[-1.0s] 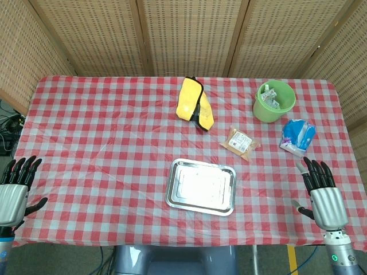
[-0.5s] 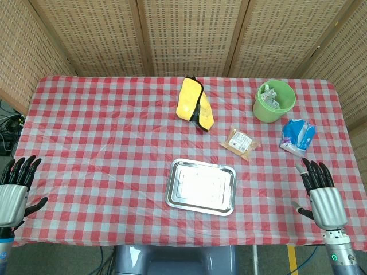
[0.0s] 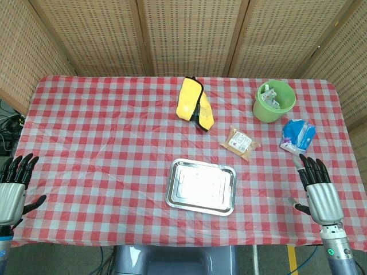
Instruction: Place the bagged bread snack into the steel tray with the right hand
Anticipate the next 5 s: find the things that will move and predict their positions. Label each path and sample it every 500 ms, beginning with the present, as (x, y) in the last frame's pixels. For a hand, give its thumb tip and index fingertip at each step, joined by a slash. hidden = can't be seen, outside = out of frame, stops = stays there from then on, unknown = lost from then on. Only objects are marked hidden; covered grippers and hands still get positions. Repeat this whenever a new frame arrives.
bagged bread snack: (240, 143) (240, 143) (240, 143) (240, 143) (240, 143) (240, 144) (236, 144) (222, 145) (196, 160) (204, 180) (206, 181)
left robot hand: (45, 196)/(38, 157) (41, 194)/(32, 154) (40, 191)/(30, 152) (40, 191)/(30, 152) (41, 191)/(31, 151) (41, 190)/(32, 151) (41, 191)/(32, 151) (43, 192)/(34, 153) stops
right robot hand: (289, 199)/(294, 160) (260, 171)/(256, 132) (240, 162)/(234, 123) (238, 161)/(231, 125) (240, 160)/(234, 126) (242, 158)/(238, 129) (239, 156)/(236, 131) (229, 157)/(223, 130) (206, 173)/(194, 145) (207, 187)/(193, 158) (215, 190)/(198, 155)

